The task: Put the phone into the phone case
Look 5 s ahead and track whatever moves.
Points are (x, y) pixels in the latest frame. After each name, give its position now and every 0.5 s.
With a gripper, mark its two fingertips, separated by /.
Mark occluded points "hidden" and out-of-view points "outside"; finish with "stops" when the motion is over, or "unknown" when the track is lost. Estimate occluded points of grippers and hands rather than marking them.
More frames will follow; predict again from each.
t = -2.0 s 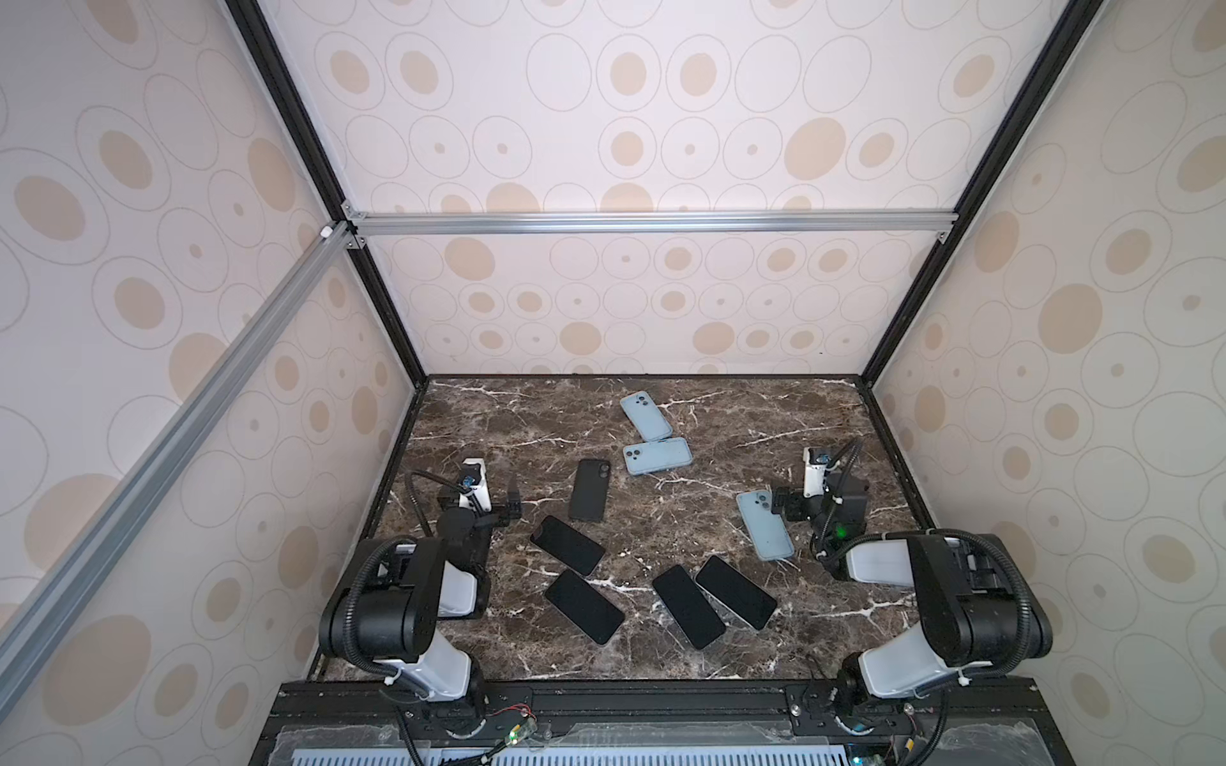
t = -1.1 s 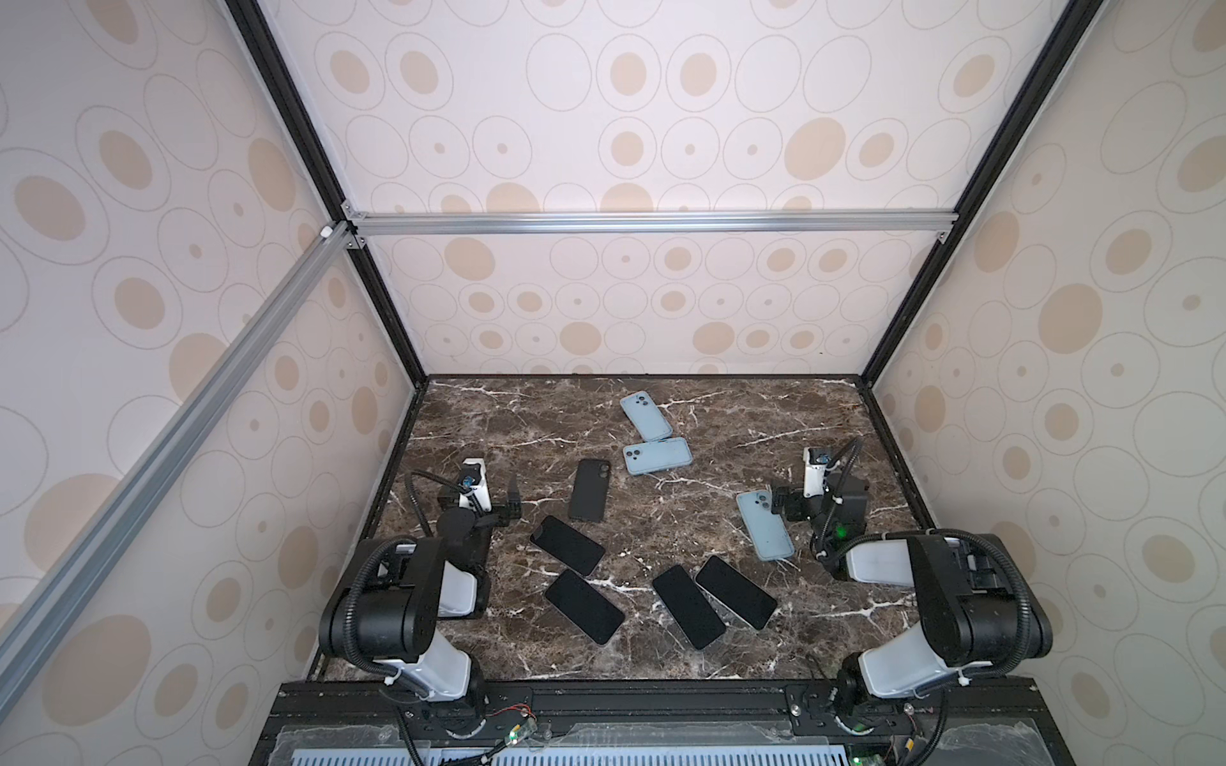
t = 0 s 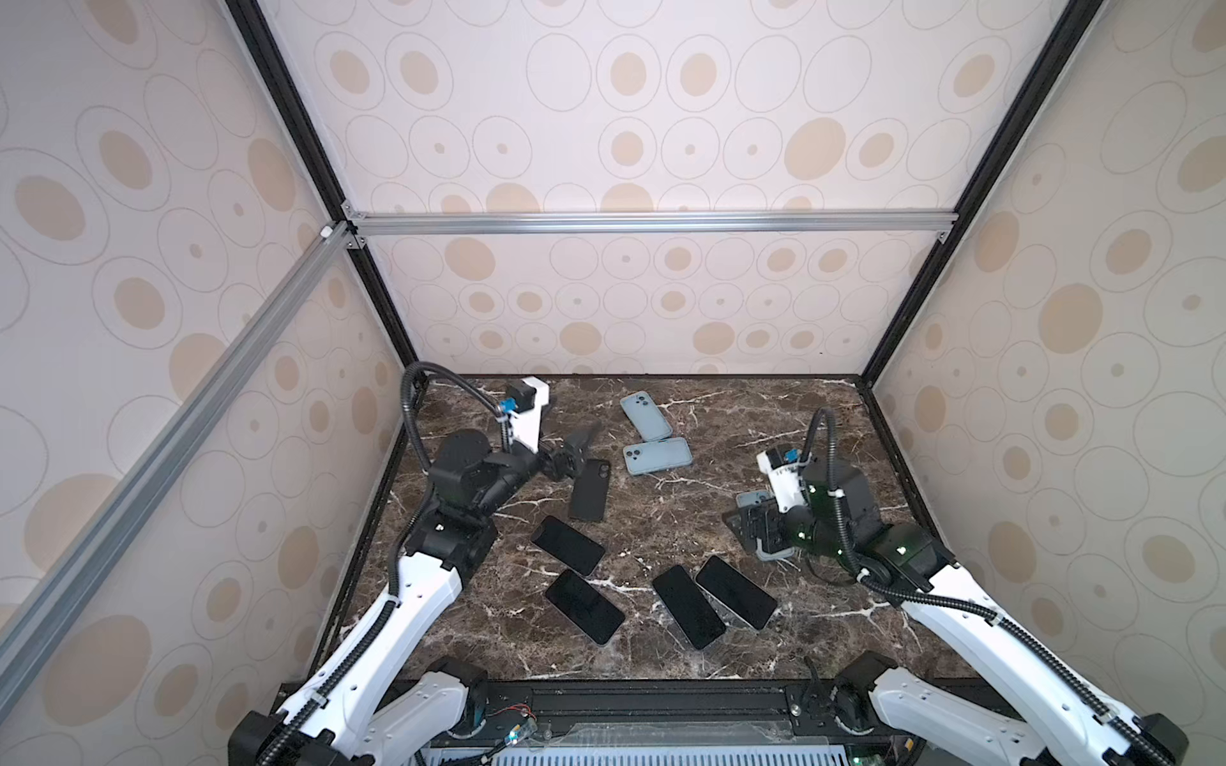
robot's left gripper: (561, 400)/(599, 422) (605, 487)/(628, 533) (615, 505)/(633, 555) stops
robot's right gripper: (727, 512)/(763, 502) (729, 582)/(773, 575) (721, 590)/(767, 583) (718, 593)/(763, 585) (714, 599)/(759, 591) (709, 605)/(754, 594) (713, 603)/(759, 591) (709, 605)/(755, 594) (715, 599)/(760, 584) (714, 605)/(759, 590) (717, 605)/(754, 595)

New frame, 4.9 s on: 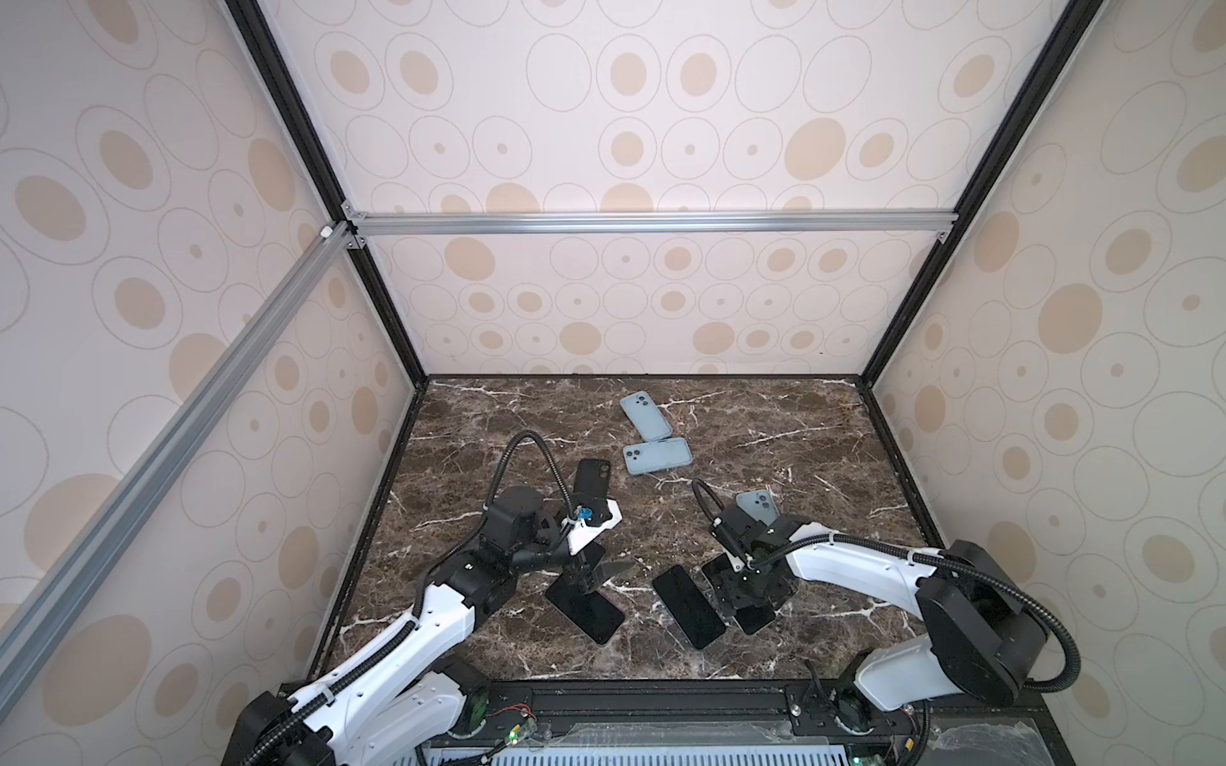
black-screened phone: (738, 594) (739, 594) (739, 594) (741, 586) (743, 578) (722, 543) (706, 531) (698, 527) (693, 519) (670, 432) (664, 402)
robot's left gripper: (616, 512)/(634, 562) (614, 511)/(634, 560) (614, 511)/(634, 560) (612, 510)/(632, 555) (624, 483)/(646, 506) (658, 475)/(679, 480) (670, 488)/(685, 490) (678, 509)/(685, 509) (681, 506)/(683, 506) (634, 408)/(635, 409) (626, 393)/(626, 395)
robot's right gripper: (717, 605)/(754, 595) (716, 603)/(753, 594) (712, 603)/(753, 594) (716, 601)/(749, 593) (721, 591)/(754, 582) (705, 556)/(734, 540) (691, 548)/(716, 527) (683, 549)/(707, 524) (678, 542)/(714, 508) (709, 454)/(742, 434) (704, 421)/(712, 395)

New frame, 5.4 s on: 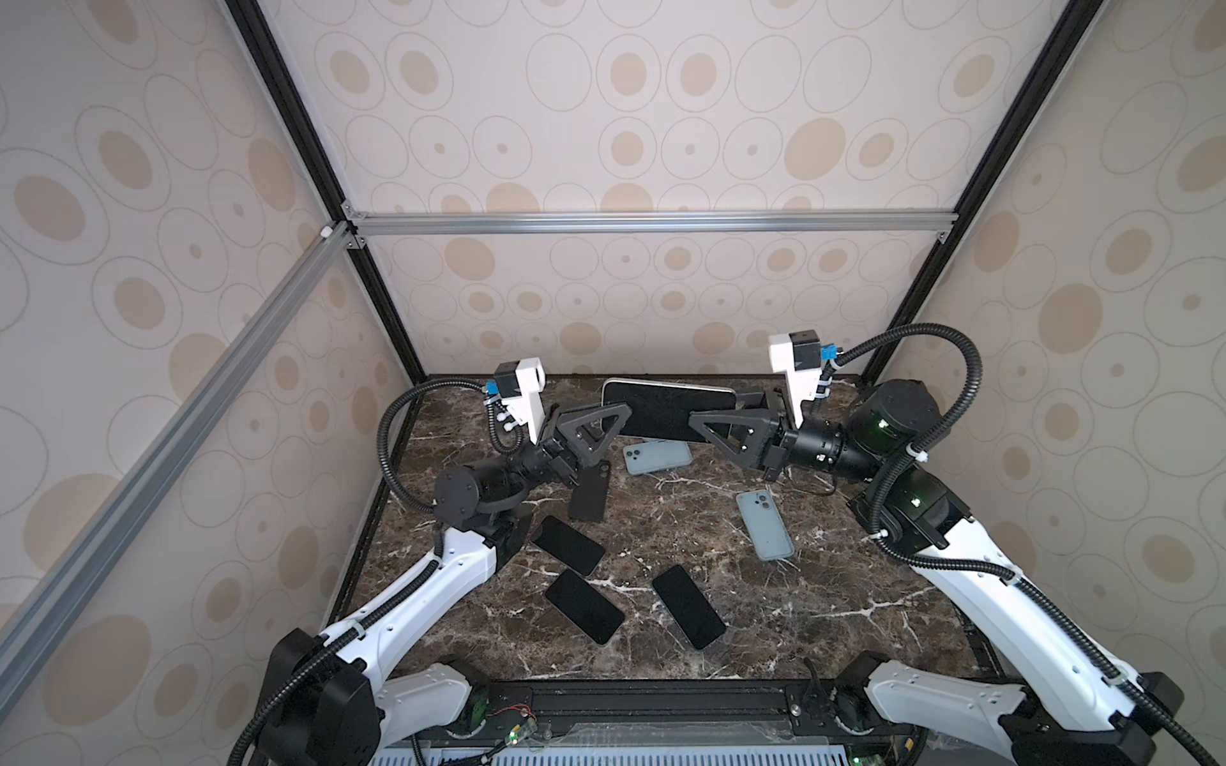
black-screened phone: (669, 410) (665, 415) (685, 407) (746, 408) (788, 416) (796, 422) (797, 427) (799, 433) (805, 437) (800, 439) (779, 444)
light blue phone case: (657, 454) (657, 454) (657, 454) (657, 454) (659, 455) (662, 467) (666, 480) (670, 494) (676, 511) (675, 522) (673, 525)
robot's left gripper: (627, 407)/(627, 409) (624, 410)/(623, 412) (620, 381)/(628, 400) (655, 372)/(673, 374) (667, 446)/(684, 447) (671, 465)/(686, 467) (678, 491)/(686, 494) (689, 503)/(690, 504) (690, 526)/(690, 526) (687, 534)/(689, 548) (676, 492)/(686, 511)
robot's right gripper: (702, 422)/(703, 407) (702, 417)/(702, 413) (713, 407)/(714, 405) (769, 400)/(772, 399) (813, 416)/(816, 415) (816, 425)/(820, 423) (813, 427)/(816, 426) (820, 432)/(823, 431) (826, 435)/(829, 435) (823, 438)/(826, 437) (801, 434)/(805, 433)

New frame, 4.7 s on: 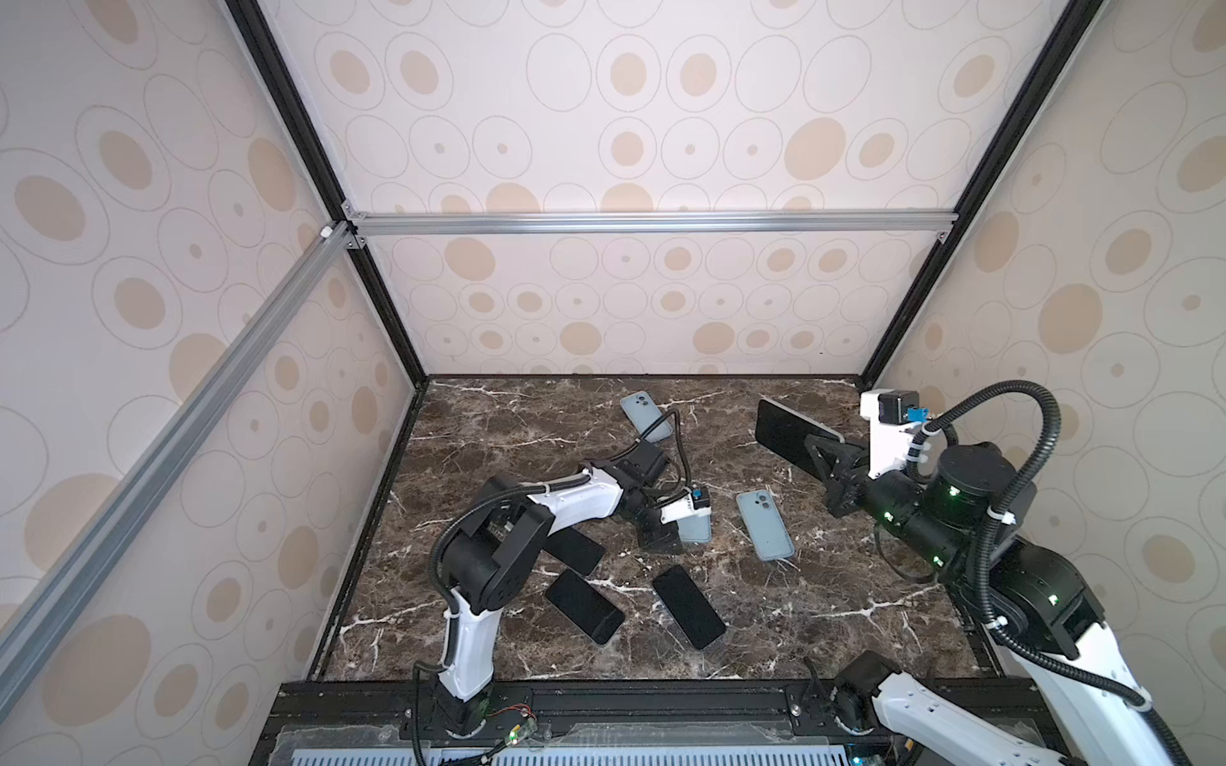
black-screened phone: (799, 440) (766, 446) (722, 492) (692, 498) (679, 508) (676, 512) (673, 514) (672, 516) stops
robot's left gripper: (680, 532)/(685, 551) (657, 484)/(671, 498) (622, 494)/(637, 492) (621, 492)/(638, 487) (626, 511)/(641, 506) (634, 524)/(646, 520) stops
robot's right gripper: (817, 438)/(820, 437) (780, 437)/(783, 437) (722, 481)/(724, 481) (694, 489)/(696, 490) (685, 497)/(687, 498) (683, 501)/(684, 502) (682, 504)/(684, 505) (680, 508)/(682, 509) (682, 510)/(686, 512) (689, 518)/(701, 524) (697, 516)/(713, 522)

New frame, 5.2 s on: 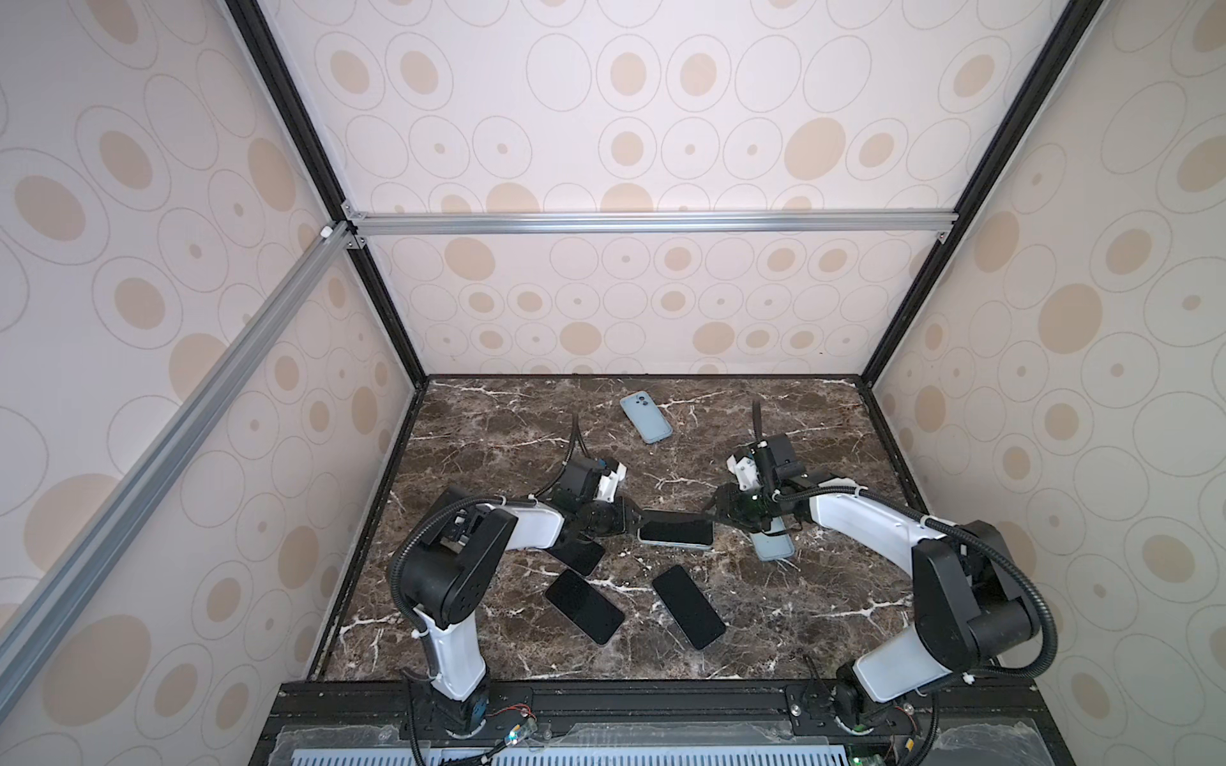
robot's right gripper: (702, 511)/(719, 516) (707, 524)/(721, 528) (707, 534)/(712, 536) (706, 534)/(710, 536) (706, 534)/(709, 535) (704, 535)/(706, 536) (705, 538)/(706, 538) (705, 539)/(706, 539) (695, 533)/(696, 533) (695, 532)/(696, 532) (702, 548)/(706, 548)

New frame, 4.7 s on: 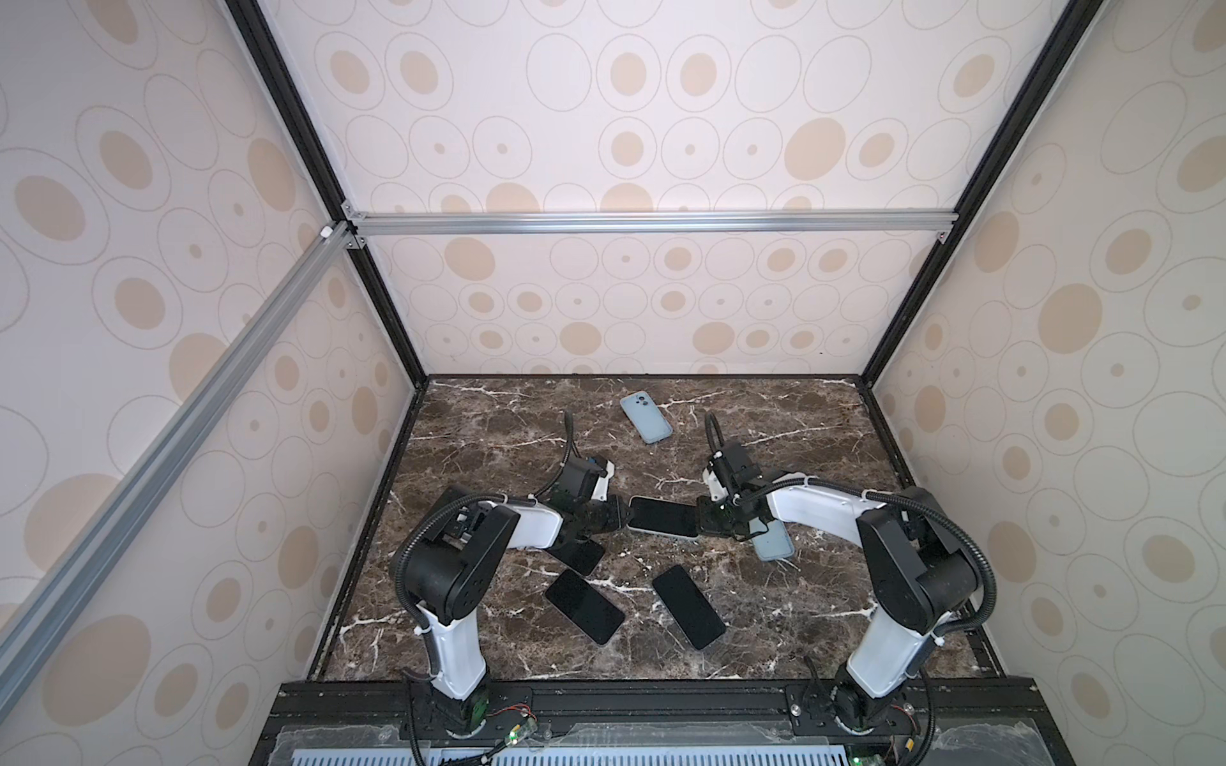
black-screened phone: (663, 515) (682, 536) stops
light blue phone case: (663, 519) (682, 536) stops
robot's left gripper: (632, 518)/(637, 517) (647, 526)/(656, 525) (652, 484)/(663, 483) (640, 472)/(655, 475) (635, 480)/(652, 486) (637, 514)/(653, 517) (640, 526)/(655, 528) (645, 526)/(657, 527) (648, 526)/(658, 527) (648, 526)/(658, 527) (642, 506)/(656, 509)
robot's right gripper: (695, 531)/(697, 531) (703, 540)/(712, 540) (713, 497)/(728, 498) (719, 480)/(737, 480) (724, 494)/(740, 495) (717, 518)/(727, 520) (714, 528)/(720, 529) (714, 528)/(718, 529) (713, 533)/(716, 533) (703, 533)/(709, 532) (694, 530)/(711, 525)

